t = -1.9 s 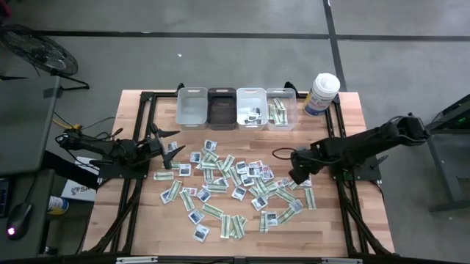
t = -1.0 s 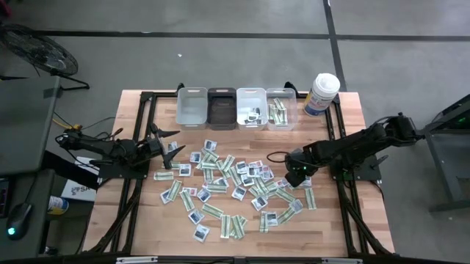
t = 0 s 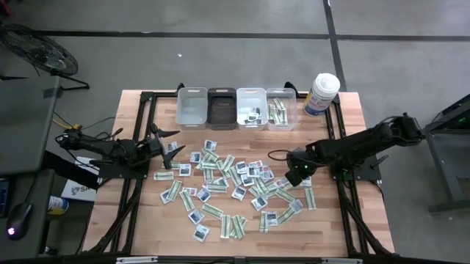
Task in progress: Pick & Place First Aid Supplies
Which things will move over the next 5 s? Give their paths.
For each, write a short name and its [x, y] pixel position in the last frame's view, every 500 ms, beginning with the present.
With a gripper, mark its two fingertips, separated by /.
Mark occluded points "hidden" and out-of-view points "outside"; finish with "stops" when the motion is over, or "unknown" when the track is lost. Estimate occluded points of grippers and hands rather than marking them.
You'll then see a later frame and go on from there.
green wrapped bandage: [294, 183] [290, 178] [289, 167] [285, 146] [284, 121] [280, 112] [278, 112] stops
robot's right gripper: [299, 176]/[299, 176] [297, 171]/[297, 171] [295, 161]/[295, 161] [289, 142]/[289, 142] [292, 119]/[292, 119] [289, 106]/[289, 106] [284, 106]/[284, 106] [280, 107]/[282, 108] [278, 121]/[283, 121] [288, 149]/[293, 149] [300, 161]/[307, 159]

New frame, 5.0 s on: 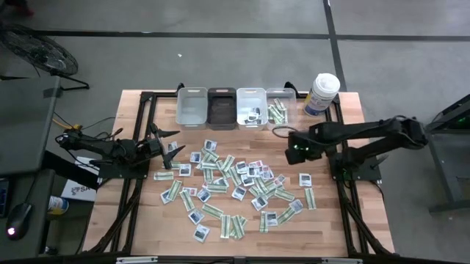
blue and white square packet: [305, 180] [305, 180] [305, 180] [305, 180] [304, 180] [302, 180] [300, 177] [299, 171] [293, 157] hidden hidden
robot's right gripper: [300, 161]/[307, 159] [298, 172]/[304, 170] [300, 176]/[306, 174] [299, 178]/[305, 176] [298, 181]/[304, 179] [299, 180]/[300, 179] [299, 178]/[299, 178] [295, 169]/[295, 169] [288, 158]/[288, 158] [272, 139]/[272, 139] [253, 119]/[253, 119]

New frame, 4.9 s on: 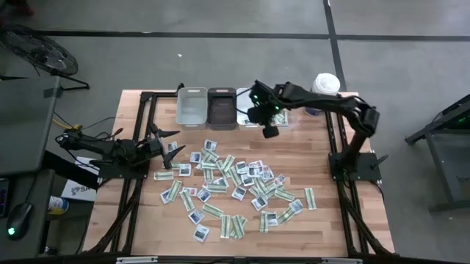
robot's right gripper: [255, 122]/[255, 122] [249, 115]/[249, 115] [249, 116]/[249, 115] [254, 120]/[254, 115] [276, 137]/[276, 132] [294, 168]/[297, 163] [298, 195]/[302, 192] [297, 203]/[302, 200] [295, 205]/[300, 202] [297, 204]/[300, 203] [299, 200]/[299, 200]

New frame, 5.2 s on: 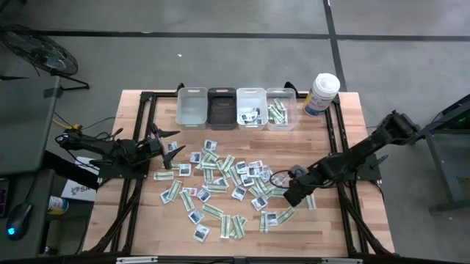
blue and white square packet: [297, 200] hidden [276, 149] [271, 155] [267, 161] [269, 160] [269, 156] [267, 147] [261, 140] [250, 142] [235, 142]
robot's left gripper: [180, 133]/[185, 146] [180, 133]/[185, 146] [180, 133]/[185, 146] [180, 133]/[185, 146] [180, 133]/[185, 146] [180, 133]/[185, 146] [180, 133]/[185, 146] [180, 133]/[185, 146] [172, 122]/[180, 132] [176, 127]/[181, 137] [183, 136]/[181, 143]
robot's right gripper: [295, 194]/[295, 194] [282, 164]/[282, 164] [277, 143]/[277, 143] [268, 165]/[268, 165] [267, 167]/[267, 167] [270, 163]/[270, 163] [272, 158]/[272, 158] [269, 148]/[269, 148] [265, 138]/[265, 138] [251, 144]/[251, 144] [236, 146]/[236, 146]

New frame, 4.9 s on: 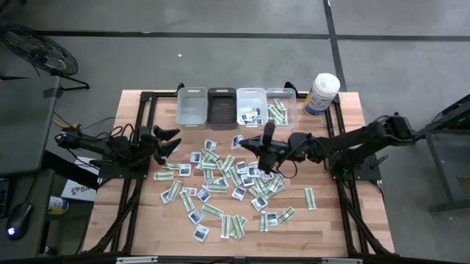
blue and white square packet: [237, 142] [224, 144] [218, 142] [218, 141] [217, 141] [217, 140] [218, 136] [218, 135] [217, 133] [219, 120] [224, 114]
robot's left gripper: [180, 132]/[181, 141] [191, 142]/[188, 146] [211, 137]/[207, 142] [212, 135]/[208, 139] [217, 136]/[213, 140] [219, 135]/[215, 138] [220, 135]/[217, 138] [220, 136]/[219, 136] [219, 134]/[219, 134] [219, 121]/[219, 121] [225, 114]/[225, 114]
robot's right gripper: [239, 144]/[239, 144] [224, 146]/[224, 146] [221, 145]/[221, 145] [222, 144]/[222, 144] [222, 143]/[222, 143] [222, 143]/[222, 143] [222, 138]/[222, 138] [222, 138]/[222, 138] [223, 134]/[223, 130] [243, 109]/[249, 102] [254, 104]/[261, 98]

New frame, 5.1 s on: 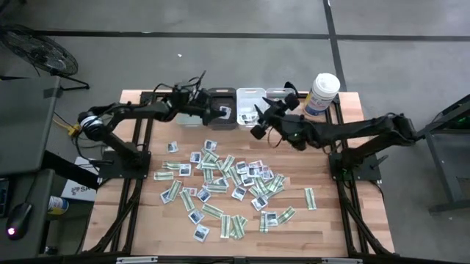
robot's left gripper: [226, 113]/[226, 113] [222, 107]/[222, 107] [221, 110]/[223, 113] [218, 101]/[219, 107] [205, 116]/[207, 123] [196, 138]/[198, 146] [189, 154]/[189, 163] [181, 158]/[180, 167] stops
robot's right gripper: [255, 105]/[262, 98] [262, 114]/[268, 109] [263, 116]/[268, 112] [278, 124]/[284, 119] [287, 144]/[292, 138] [300, 166]/[306, 162] [307, 186]/[315, 183] [306, 195]/[314, 193] [306, 195]/[313, 194] [309, 196]/[317, 195] [310, 197]/[316, 196]

